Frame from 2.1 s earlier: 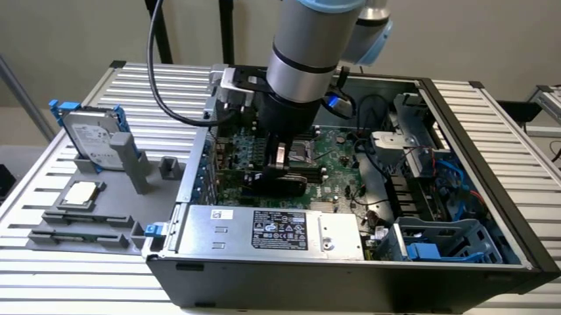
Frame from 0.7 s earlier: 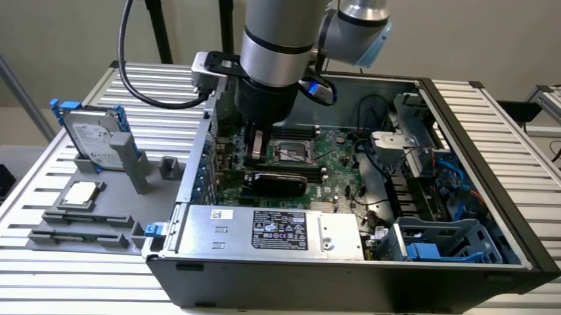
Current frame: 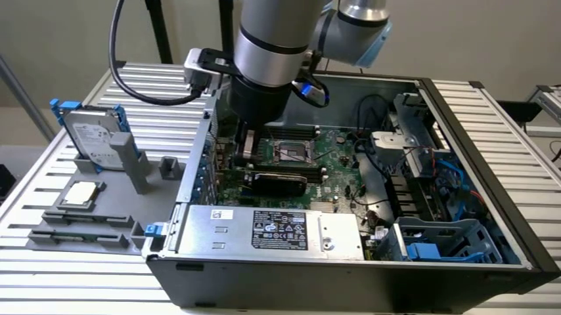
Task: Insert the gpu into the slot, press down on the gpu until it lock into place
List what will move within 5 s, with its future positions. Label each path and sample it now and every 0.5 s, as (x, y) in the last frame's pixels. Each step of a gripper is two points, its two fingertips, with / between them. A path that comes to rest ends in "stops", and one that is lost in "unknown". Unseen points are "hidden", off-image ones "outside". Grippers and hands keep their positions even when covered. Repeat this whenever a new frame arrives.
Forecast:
gripper: (242, 161)/(242, 161) (235, 161)/(235, 162) (229, 164)/(229, 164) (226, 163)/(226, 163) (224, 162)/(224, 162) (223, 161)/(223, 161) (222, 160)/(222, 160) stops

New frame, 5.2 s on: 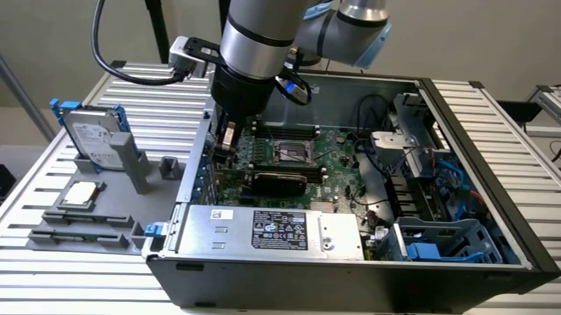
gripper: (220, 157)/(220, 157) (220, 156)/(220, 156) (220, 155)/(220, 156) (219, 155)/(219, 155) (219, 155)/(219, 155) (218, 155)/(218, 155) (218, 154)/(218, 155) (221, 151)/(221, 151) (228, 151)/(228, 152) (239, 153)/(238, 153) (249, 154)/(249, 154)

